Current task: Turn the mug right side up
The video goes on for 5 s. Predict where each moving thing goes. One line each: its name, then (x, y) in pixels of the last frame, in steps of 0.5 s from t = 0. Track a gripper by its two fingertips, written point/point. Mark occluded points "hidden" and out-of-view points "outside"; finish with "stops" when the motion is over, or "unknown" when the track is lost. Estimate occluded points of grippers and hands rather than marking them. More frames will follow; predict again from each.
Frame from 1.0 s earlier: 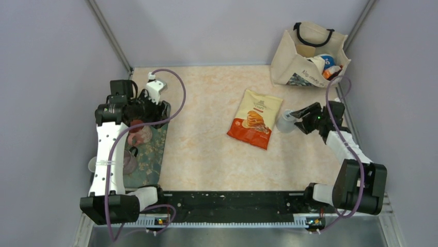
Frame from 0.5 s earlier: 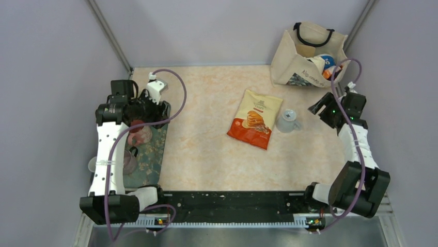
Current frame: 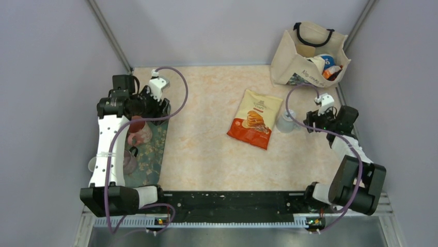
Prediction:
pale blue mug: (287, 121) (287, 121) (283, 121) (280, 103) (245, 94) (225, 83) (219, 85) (207, 91) (178, 117) (152, 152) (147, 157)
robot's left gripper: (159, 110)/(169, 118) (159, 110)/(169, 118) (159, 111)/(169, 118) (175, 108)/(185, 114) (198, 98)/(204, 101) (209, 92)/(212, 95) (214, 88)/(215, 90) (207, 89)/(208, 90) (173, 123)/(174, 124) (151, 160)/(151, 161) (149, 161)/(152, 163)
robot's right gripper: (304, 121)/(316, 116) (294, 129)/(300, 122) (292, 128)/(293, 127) (288, 113)/(289, 112) (241, 105)/(242, 104) (226, 96)/(227, 95) (219, 98)/(220, 97) (212, 104)/(220, 96) (221, 118)/(233, 108) (229, 125)/(243, 113) (234, 126)/(248, 113)

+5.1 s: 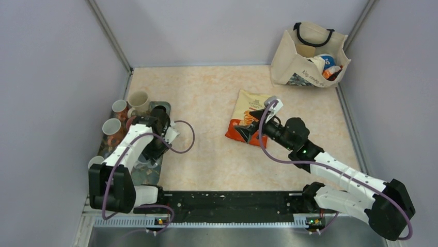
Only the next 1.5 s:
robot's left gripper: (148, 159)/(153, 164) (154, 125)/(167, 133) (167, 115)/(184, 125) (162, 120)/(182, 123)
robot's right gripper: (235, 126)/(249, 112) (252, 119)/(271, 113) (289, 127)/(310, 128) (291, 128)/(313, 130)

